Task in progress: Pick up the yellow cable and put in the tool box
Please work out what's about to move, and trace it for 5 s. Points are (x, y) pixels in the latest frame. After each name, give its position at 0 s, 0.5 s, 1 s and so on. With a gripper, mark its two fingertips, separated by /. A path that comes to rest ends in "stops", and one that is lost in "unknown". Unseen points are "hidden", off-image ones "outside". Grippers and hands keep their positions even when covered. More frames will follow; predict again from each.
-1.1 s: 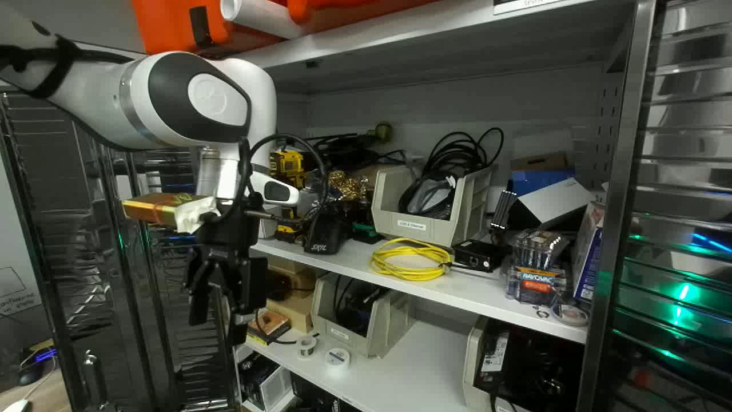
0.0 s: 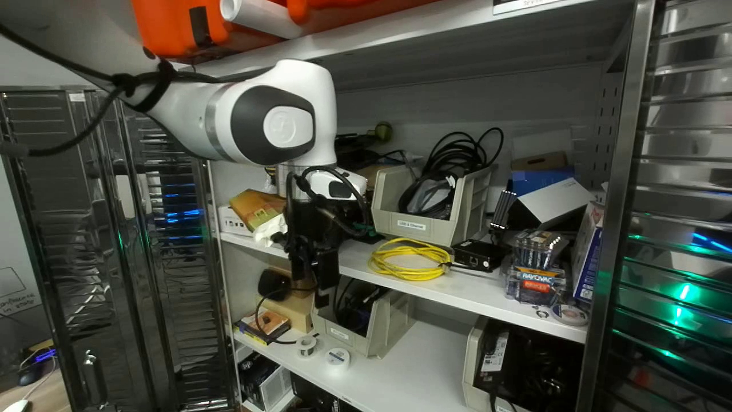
coiled yellow cable: (411, 260) (411, 260) (410, 259) (409, 259) (413, 258) (390, 255) (373, 245) (395, 208) (421, 160) (422, 162) (430, 178)
gripper: (322, 305)/(300, 280) (378, 260)/(363, 234) (428, 281)/(422, 252) (433, 281)/(433, 258) (423, 276)/(424, 270) (394, 271)/(394, 268) (377, 261)/(377, 258) (401, 232)/(401, 228) (425, 187)/(424, 183) (428, 184)/(427, 181) (431, 186)/(426, 175)

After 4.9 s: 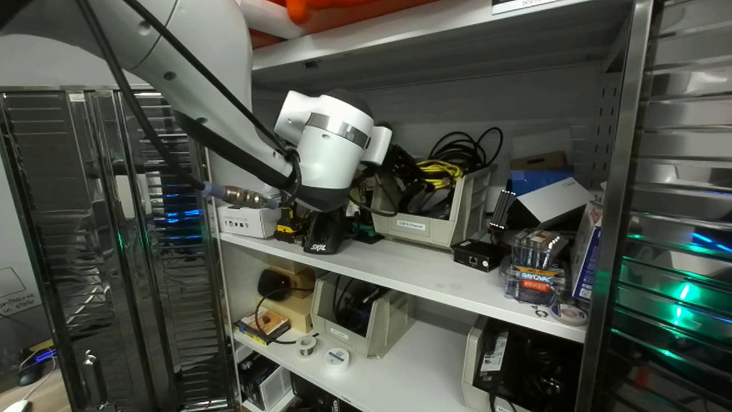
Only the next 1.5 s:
gripper: (431, 188)/(428, 178) (418, 176)/(409, 152) (374, 214)/(370, 186) (321, 246)/(319, 217)

